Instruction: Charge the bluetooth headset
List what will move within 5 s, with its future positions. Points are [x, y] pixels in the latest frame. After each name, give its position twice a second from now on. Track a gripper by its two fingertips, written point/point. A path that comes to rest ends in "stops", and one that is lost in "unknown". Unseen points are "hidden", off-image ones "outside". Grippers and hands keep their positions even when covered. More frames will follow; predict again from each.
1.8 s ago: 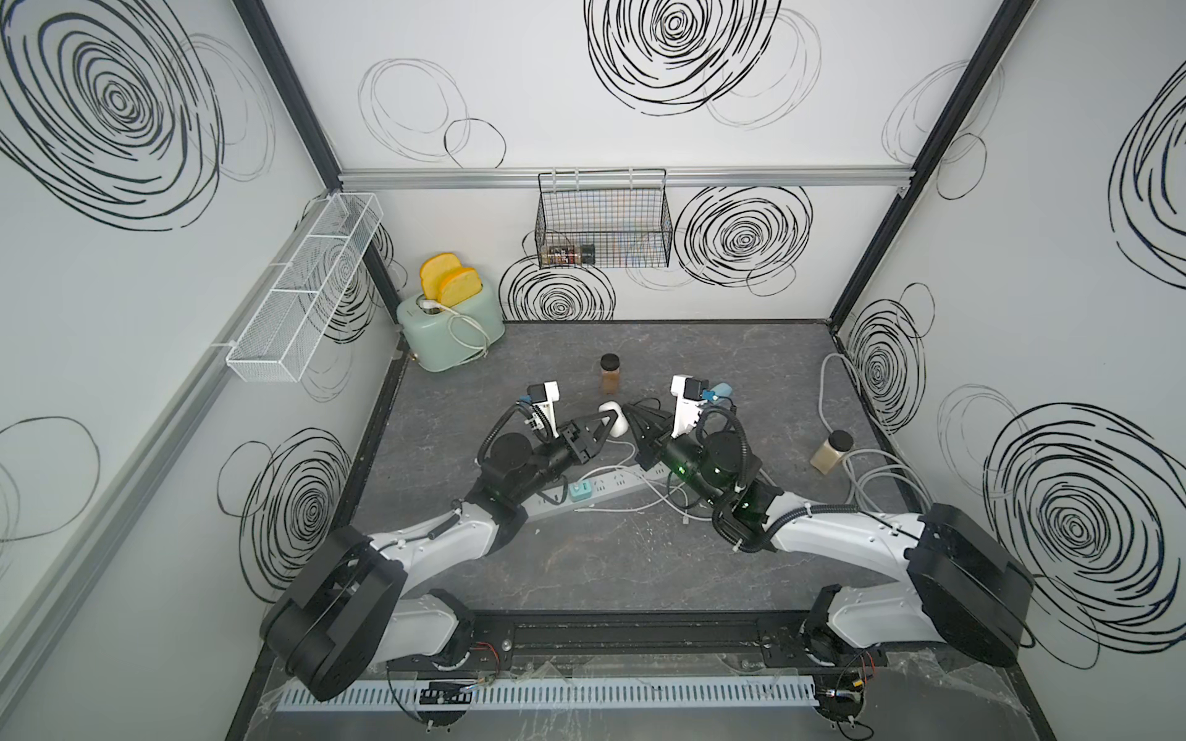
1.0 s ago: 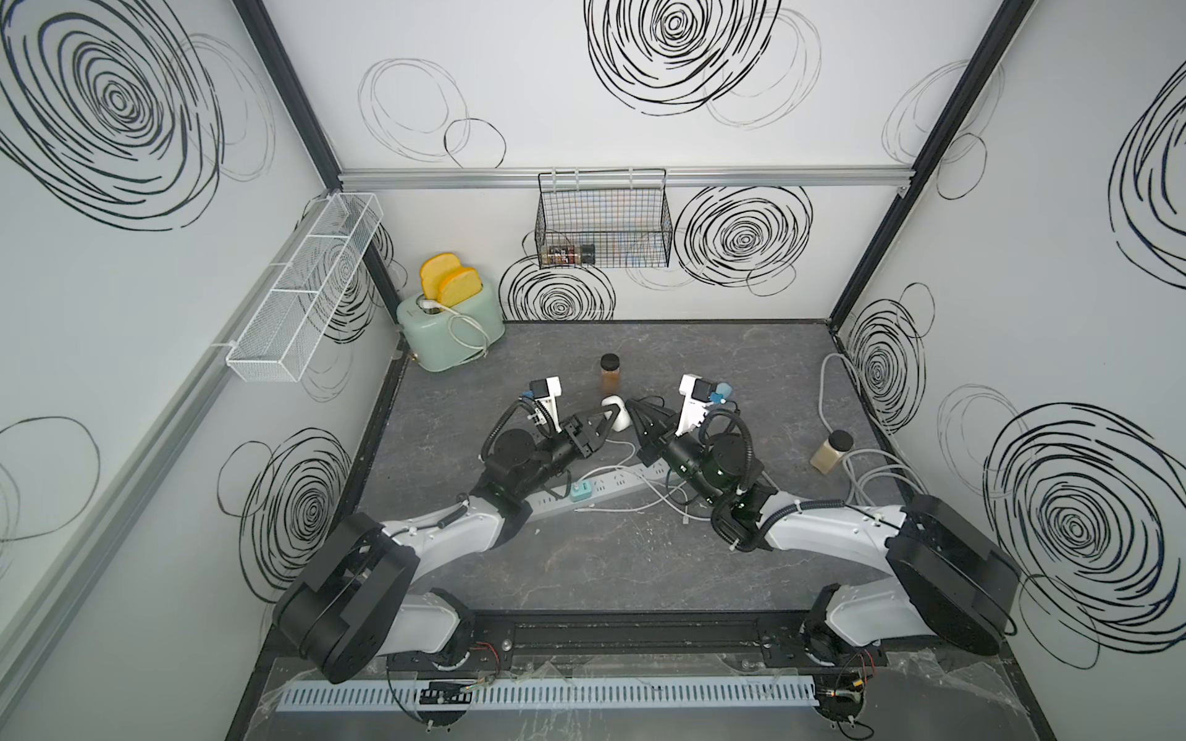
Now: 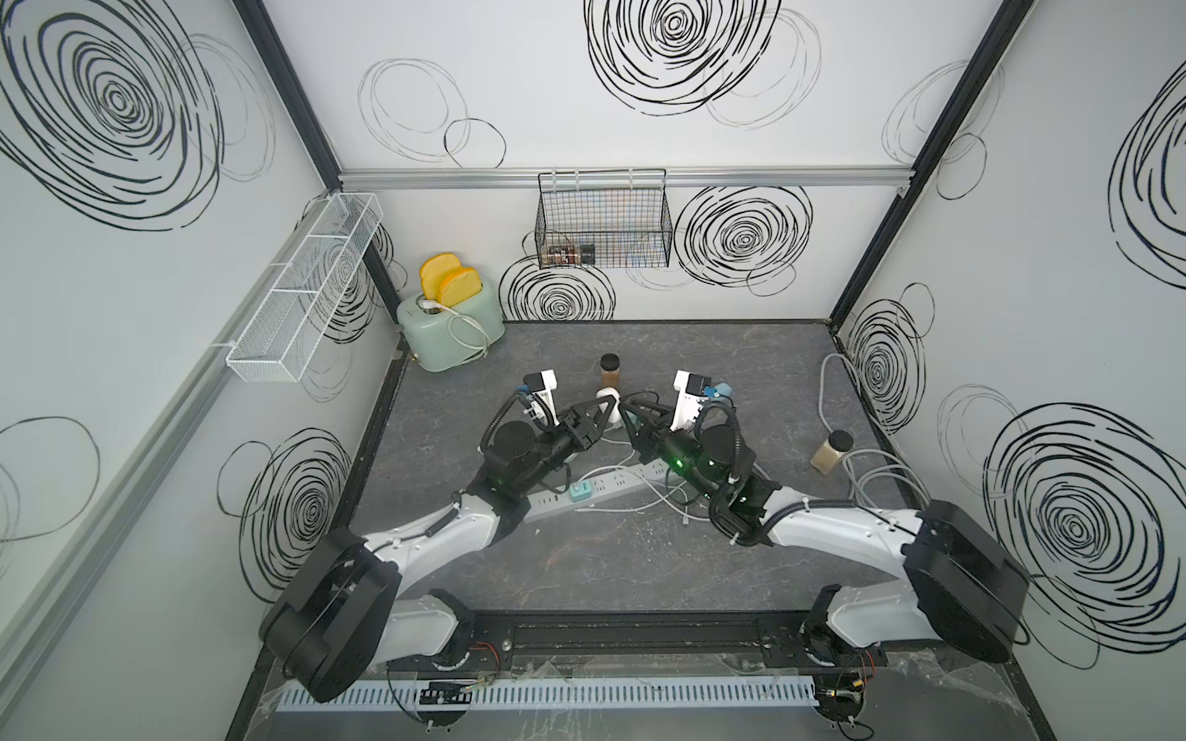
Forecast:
white earbud case: [608, 404] hidden hidden hidden hidden [550, 408] stops
black charging cable: [647, 422] [630, 428] [621, 433] stops
left gripper: [610, 396]/[610, 413] [580, 391]/[578, 406] [561, 391]/[559, 406] [560, 400]/[558, 415] [573, 403]/[571, 426] [570, 422]/[567, 446] [566, 436]/[562, 460] [560, 442]/[556, 466] [560, 443]/[556, 467] [550, 433]/[545, 458] [550, 435]/[545, 459]
right gripper: [621, 408]/[619, 415] [673, 425]/[677, 440] [706, 435]/[713, 455] [709, 435]/[716, 454] [702, 455]/[713, 472] [647, 514]/[660, 525] [608, 526]/[626, 544] [604, 517]/[618, 536] [608, 517]/[619, 534] [632, 526]/[641, 541] [604, 539]/[628, 554]

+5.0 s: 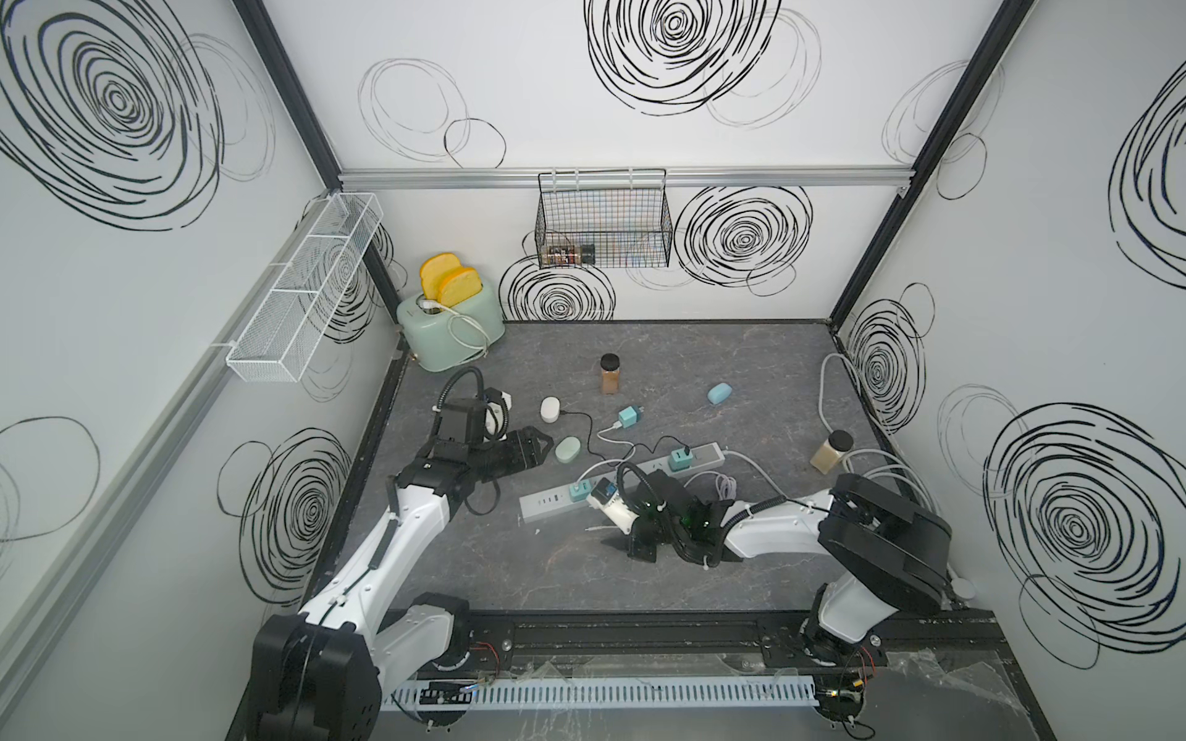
mint green earbud case: [567, 448] [567, 448] [567, 448] [567, 448] [567, 448] hidden hidden hidden hidden hidden [591, 402]
left gripper: [550, 435]/[545, 459] [549, 439]/[543, 461] [544, 437]/[540, 459] [539, 435]/[537, 458] [560, 421]/[558, 443] [569, 431]/[561, 451] [578, 441]/[565, 460] [580, 442]/[565, 460] [580, 441]/[565, 458] [588, 423]/[577, 437] [597, 406]/[589, 417]
right gripper: [604, 539]/[628, 554] [593, 535]/[619, 552] [621, 529]/[637, 545] [649, 522]/[654, 537] [641, 469]/[643, 476] [643, 472]/[645, 479] [644, 475]/[646, 483] [646, 475]/[648, 483] [647, 474]/[649, 482] [636, 453]/[637, 460] [625, 432]/[626, 439]

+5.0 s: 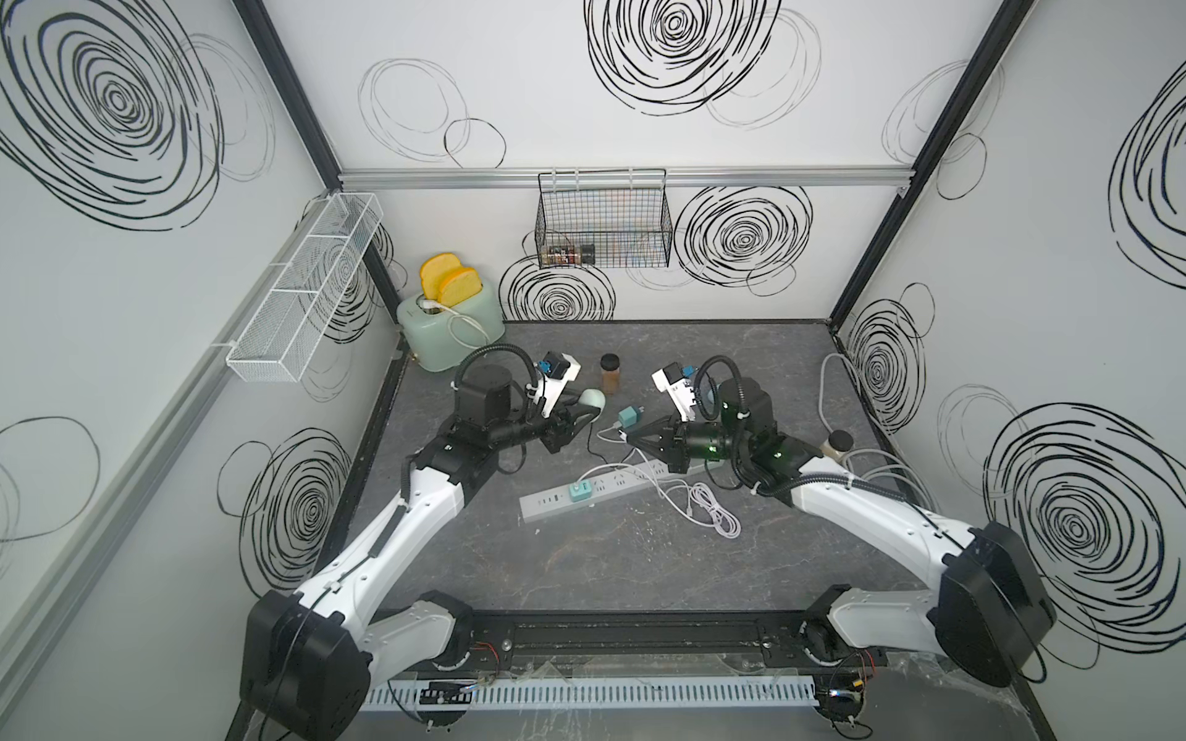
mint green earbud case: [591, 402] [600, 408] [605, 409] [607, 409] stops
left gripper: [597, 406]/[589, 417] [606, 413]/[599, 422] [611, 415]/[603, 424] [613, 415]/[606, 424] [615, 413]/[606, 423] stops

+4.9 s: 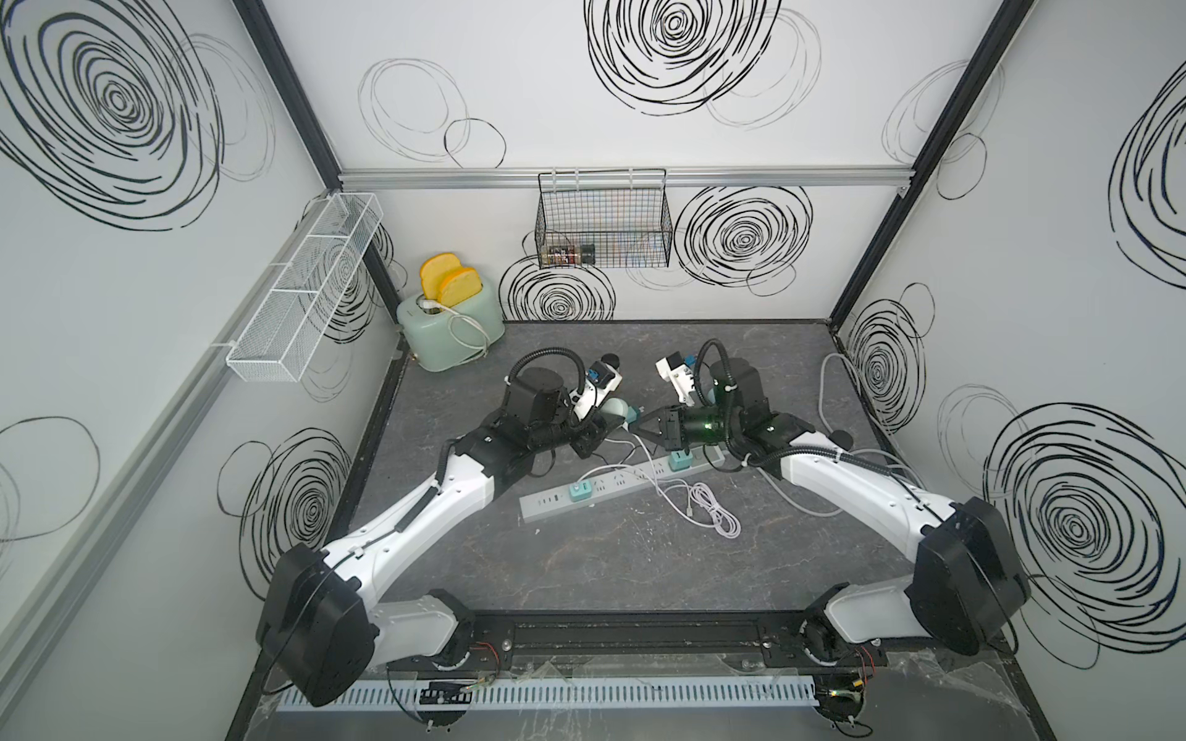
left gripper: [623, 415]/[613, 424] [622, 412]/[612, 421] [621, 409]/[611, 418] [619, 405]/[611, 415] [618, 401]/[610, 412] [617, 400]/[610, 411] [617, 404]/[610, 415] [590, 407]/[583, 422] [563, 410]/[557, 428] [537, 413]/[532, 433] [545, 409]/[537, 428]
right gripper: [630, 422]/[632, 430] [628, 418]/[630, 426] [626, 415]/[628, 422] [625, 411]/[627, 418] [624, 407]/[626, 414] [623, 403]/[625, 411] [624, 402]/[626, 410] [644, 405]/[652, 418] [665, 408]/[677, 426] [684, 411]/[700, 433] [606, 419]/[621, 433]

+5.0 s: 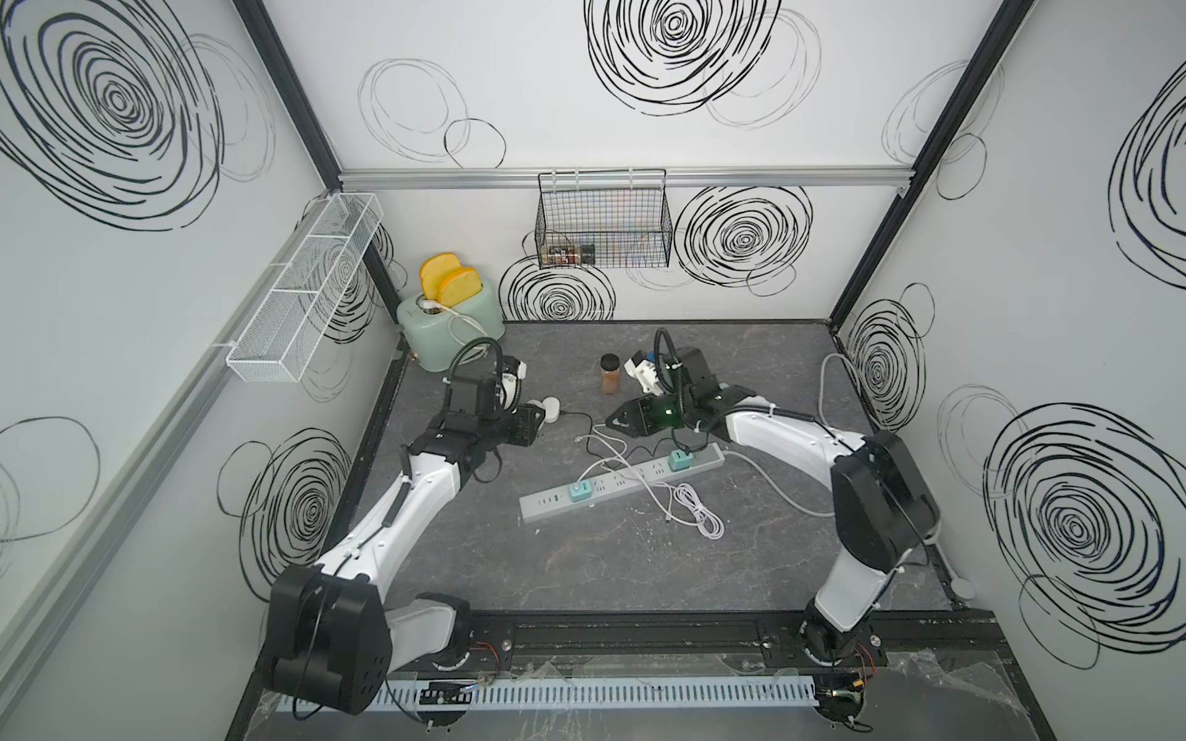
left gripper: [545, 409]/[537, 428] [552, 416]/[543, 433] [557, 419]/[547, 435] [559, 419]/[550, 435] [561, 419]/[552, 435] [560, 419]/[551, 435] [558, 419]/[549, 435] [563, 415]/[555, 430] [570, 410]/[562, 424] [577, 406]/[570, 419] [587, 407]/[579, 421]
right gripper: [606, 419]/[621, 433] [585, 431]/[600, 440] [574, 434]/[588, 440] [569, 437]/[581, 442] [565, 445]/[573, 448] [563, 447]/[571, 450] [563, 453]/[571, 455] [581, 444]/[587, 447] [602, 432]/[605, 436] [621, 421]/[623, 426] [624, 422]/[626, 427]

